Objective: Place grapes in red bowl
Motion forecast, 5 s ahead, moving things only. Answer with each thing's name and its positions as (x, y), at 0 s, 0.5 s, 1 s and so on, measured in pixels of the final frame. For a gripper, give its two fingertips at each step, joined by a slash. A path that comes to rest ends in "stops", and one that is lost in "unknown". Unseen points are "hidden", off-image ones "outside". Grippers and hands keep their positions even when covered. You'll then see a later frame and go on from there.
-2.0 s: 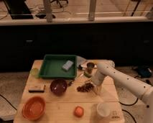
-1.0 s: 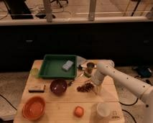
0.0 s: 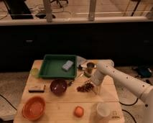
bunch of dark red grapes: (86, 88) (86, 88) (87, 89) (87, 89) (87, 89) (88, 88) (89, 86) (88, 86) (85, 85) (82, 87) (79, 89)
robot's right gripper: (96, 94)/(85, 85) (96, 94)/(86, 85) (95, 94)/(86, 86) (93, 92)/(89, 89) (91, 90)/(91, 89) (92, 88)/(92, 87) (92, 86)/(91, 85) (90, 85)/(89, 84) (88, 84)/(87, 84) (85, 85)/(84, 85) (81, 87)/(80, 86)

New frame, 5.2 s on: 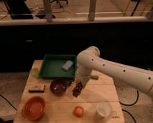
bunch of dark red grapes: (78, 89) (74, 91) (70, 91) (65, 92) (61, 93) (57, 93) (55, 94) (52, 94) (50, 94) stops
robot's right gripper: (80, 88)/(79, 87) (76, 89)/(75, 89) (71, 90)/(70, 89) (66, 90)/(65, 90) (62, 91)/(61, 91) (58, 92)/(57, 92) (55, 92)/(53, 92) (53, 92)/(52, 92) (52, 92)/(50, 92) (50, 92)/(49, 92) (50, 92)/(49, 91)

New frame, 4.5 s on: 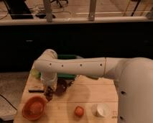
bunch of dark red grapes: (49, 94) (49, 93) (49, 93) (49, 93) (50, 93) (50, 92) (50, 92) (51, 92) (51, 92) stops

